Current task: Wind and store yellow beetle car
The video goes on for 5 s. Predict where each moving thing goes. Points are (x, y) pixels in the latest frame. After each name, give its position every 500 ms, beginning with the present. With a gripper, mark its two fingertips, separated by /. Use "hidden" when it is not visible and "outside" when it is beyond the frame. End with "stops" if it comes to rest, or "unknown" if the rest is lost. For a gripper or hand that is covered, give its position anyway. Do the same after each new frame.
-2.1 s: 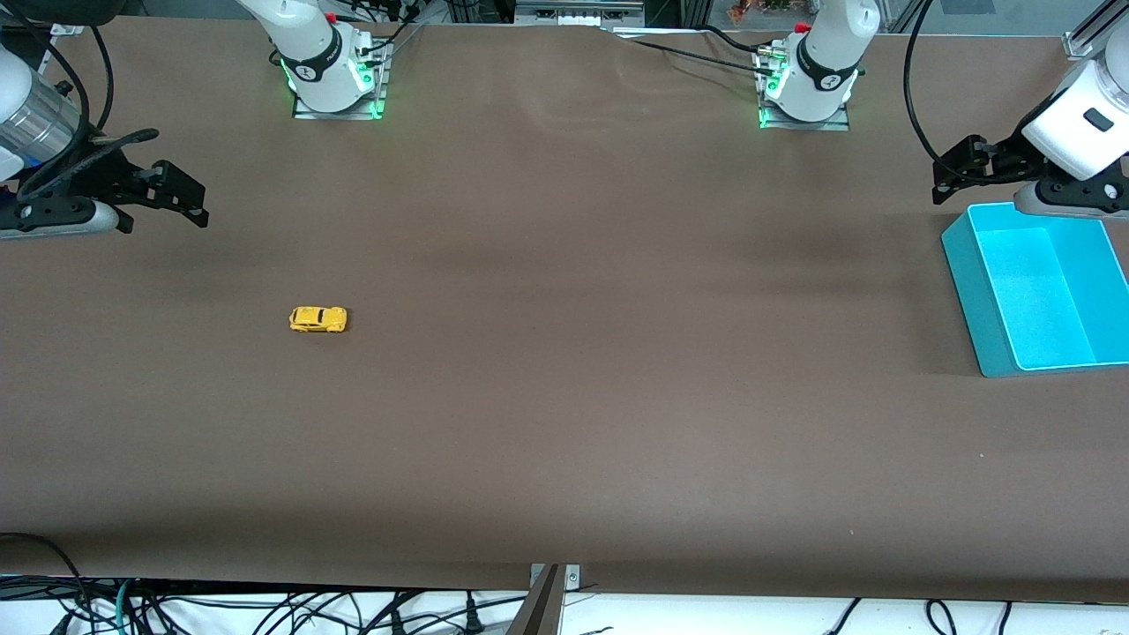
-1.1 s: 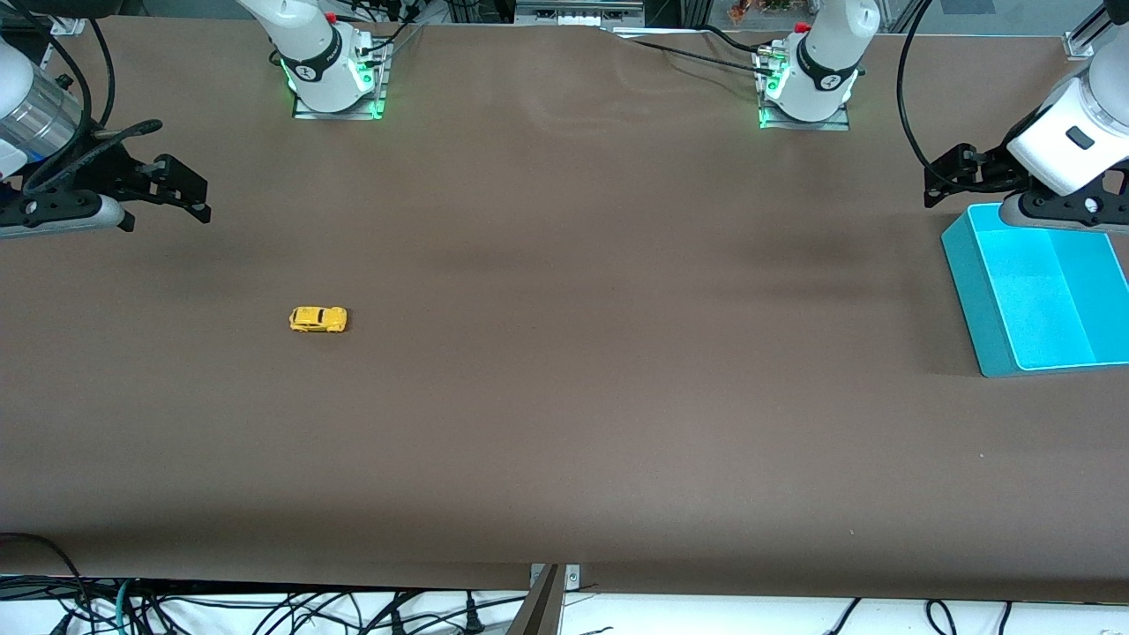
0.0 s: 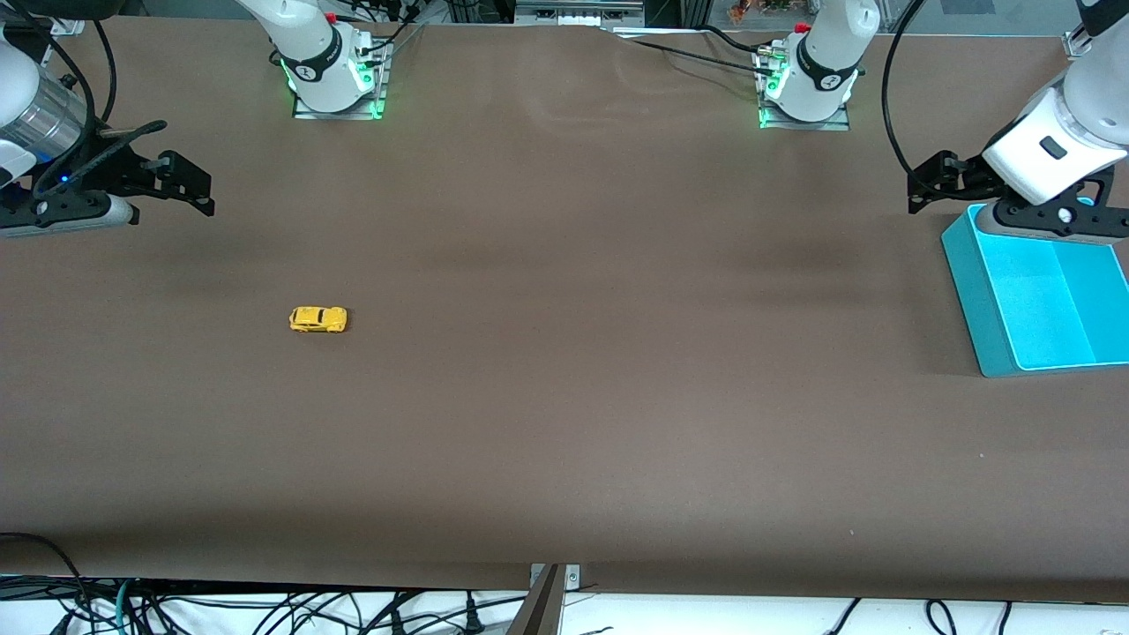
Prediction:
robot's right gripper: (140, 218)/(208, 210) (140, 218)/(208, 210) (140, 218)/(208, 210) (151, 227)/(217, 216) (202, 272)/(252, 237) (256, 295)/(284, 249) (281, 305)/(301, 259) (302, 327)/(310, 282) (306, 332)/(314, 291) (310, 324)/(313, 305) (323, 329)/(325, 310)

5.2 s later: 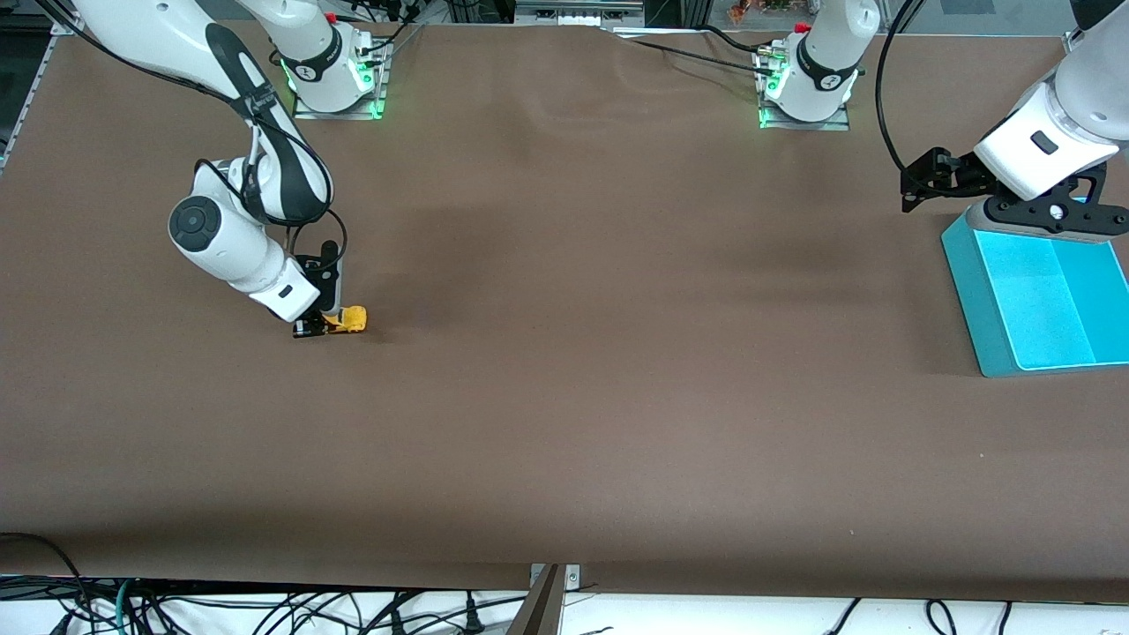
yellow beetle toy car: (339, 319) (342, 319) (319, 322) (299, 325) (297, 325) (295, 325) (425, 324) (562, 324) (698, 323) (834, 323) (923, 323)
robot's left gripper: (909, 204)/(983, 213) (909, 204)/(983, 213) (909, 205)/(983, 213) (909, 205)/(983, 213) (909, 205)/(983, 213) (909, 205)/(983, 213) (909, 205)/(983, 213) (909, 204)/(983, 213) (904, 207)/(976, 216) (867, 190)/(935, 203) (908, 204)/(967, 237)
robot's right gripper: (329, 328)/(331, 308) (335, 328)/(336, 309) (316, 332)/(315, 313) (252, 333)/(254, 315) (244, 332)/(246, 314) (246, 347)/(248, 305) (233, 356)/(236, 306) (155, 278)/(200, 228) (149, 253)/(211, 220) stops

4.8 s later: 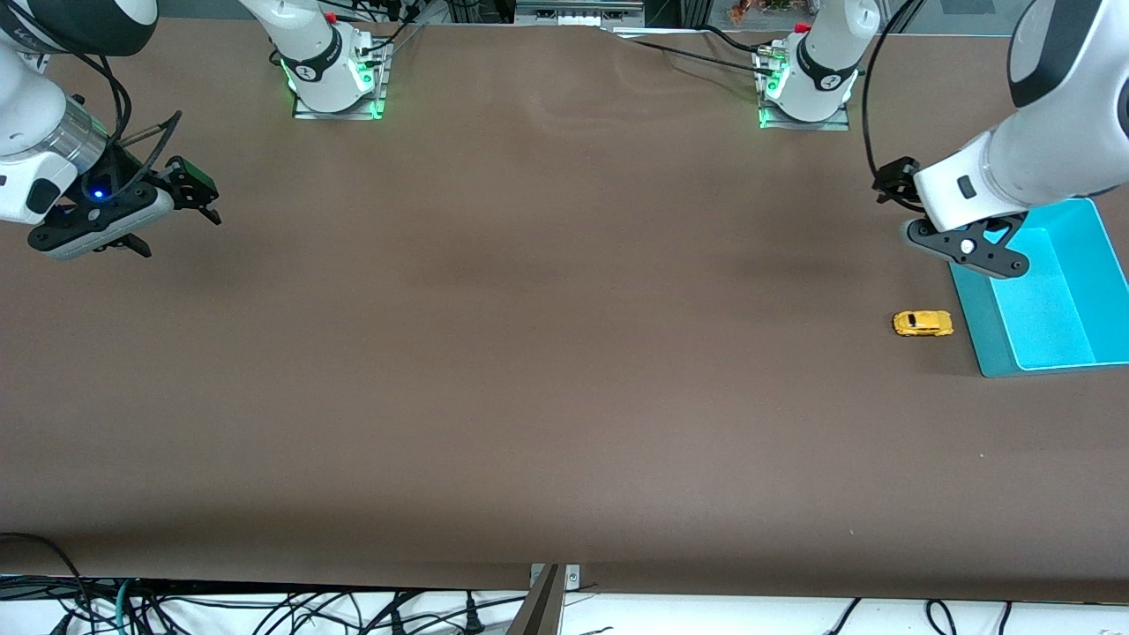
yellow beetle toy car: (923, 323) (923, 323) (923, 323) (923, 323) (922, 322) (920, 321) (929, 314) (981, 292) (1039, 272) (1017, 280) (1014, 282)
robot's left gripper: (887, 196)/(951, 219) (953, 239)/(994, 288) (951, 268)/(965, 320) (933, 281)/(940, 327) (935, 295)/(941, 338) (927, 303)/(932, 335) (927, 308)/(930, 332) (986, 279)/(987, 306) (1049, 261)/(1051, 286) (1027, 266)/(1031, 299) (1080, 251)/(1090, 302)
robot's right gripper: (151, 250)/(214, 221) (153, 252)/(216, 222) (152, 249)/(215, 221) (152, 249)/(215, 221) (150, 241)/(214, 220) (150, 241)/(214, 220) (147, 234)/(212, 218) (146, 236)/(210, 231) (132, 222)/(199, 219) (129, 190)/(197, 187) (132, 190)/(200, 187)

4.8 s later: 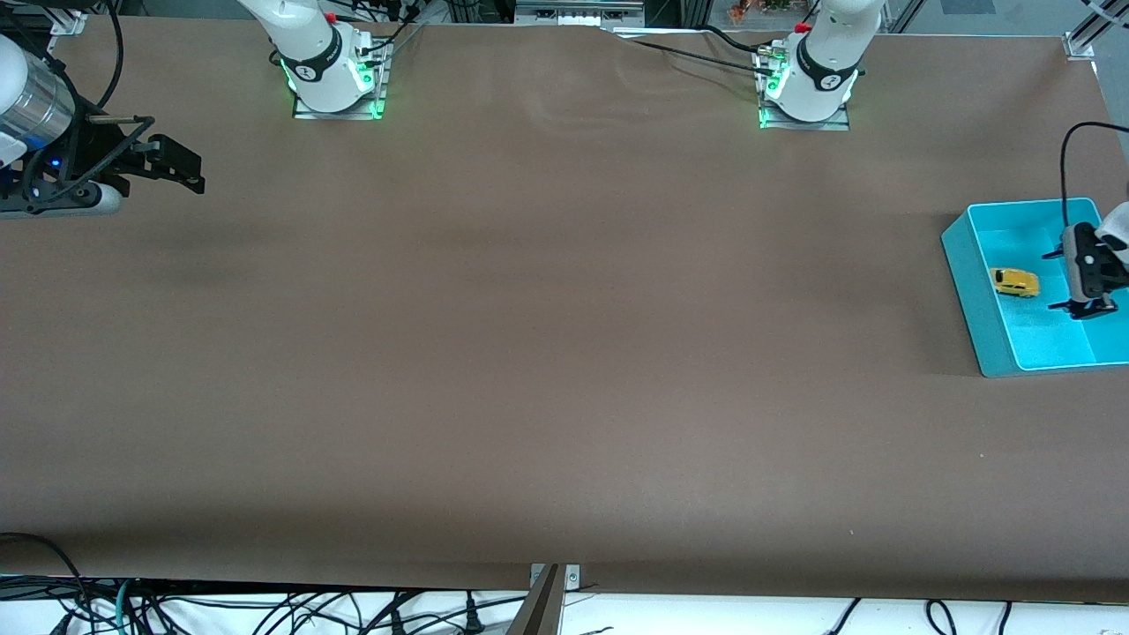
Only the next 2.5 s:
robot's left gripper: (1053, 258)/(1059, 304) (1085, 244)/(1102, 300) (1007, 251)/(1047, 303) (908, 249)/(968, 288) (933, 246)/(1006, 260) (938, 236)/(1011, 247)

